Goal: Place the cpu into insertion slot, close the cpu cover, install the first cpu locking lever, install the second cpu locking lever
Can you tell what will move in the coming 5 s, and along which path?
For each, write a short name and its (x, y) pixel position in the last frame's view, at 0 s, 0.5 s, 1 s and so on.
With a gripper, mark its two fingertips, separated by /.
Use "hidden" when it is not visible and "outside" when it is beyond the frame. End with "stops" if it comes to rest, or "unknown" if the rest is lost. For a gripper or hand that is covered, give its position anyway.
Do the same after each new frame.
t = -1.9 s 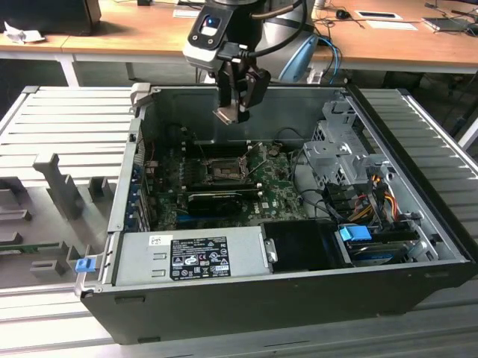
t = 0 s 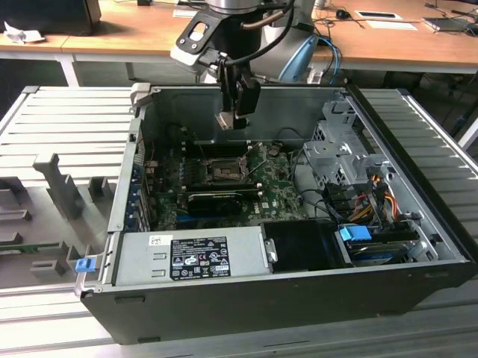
square silver CPU: (231, 120) (230, 124) (231, 128) (230, 132) (229, 136) (227, 141) (226, 147) (226, 151) (226, 154) (227, 157) (228, 160)
gripper: (238, 129)/(230, 114) (238, 133)/(230, 118) (237, 137)/(230, 121) (235, 144)/(231, 128) (233, 146)/(229, 131) (231, 151)/(227, 136) (230, 157)/(228, 142) (230, 161)/(227, 145) (229, 165)/(227, 150) stops

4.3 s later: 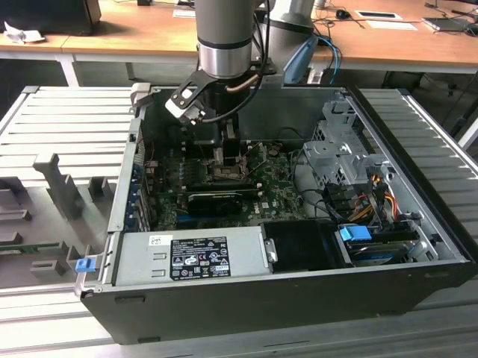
square silver CPU: (226, 156) (228, 159) (228, 162) (226, 165) stops
gripper: (229, 165)/(227, 150) (232, 166)/(230, 150) (229, 172)/(227, 156) (228, 176)/(226, 161) stops

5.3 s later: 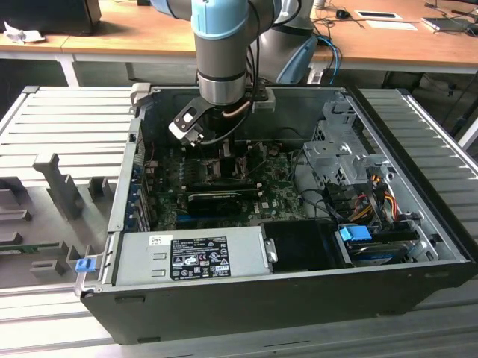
gripper: (227, 179)/(225, 164) (227, 178)/(225, 161) (227, 174)/(225, 161) (226, 169)/(226, 164) (226, 164)/(226, 164) (226, 163)/(226, 162) (226, 161)/(226, 160) (226, 159)/(226, 159) (235, 159)/(235, 159) (235, 156)/(235, 156) (235, 154)/(235, 154)

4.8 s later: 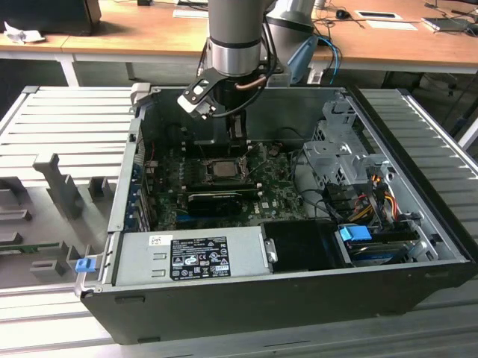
gripper: (235, 154)/(235, 154) (235, 154)/(235, 153) (235, 153)/(235, 153) (235, 153)/(235, 153) (235, 153)/(235, 153) (236, 152)/(235, 152) (236, 150)/(236, 150) (236, 148)/(236, 148) (238, 146)/(238, 146) (240, 145)/(240, 145) (241, 142)/(241, 142)

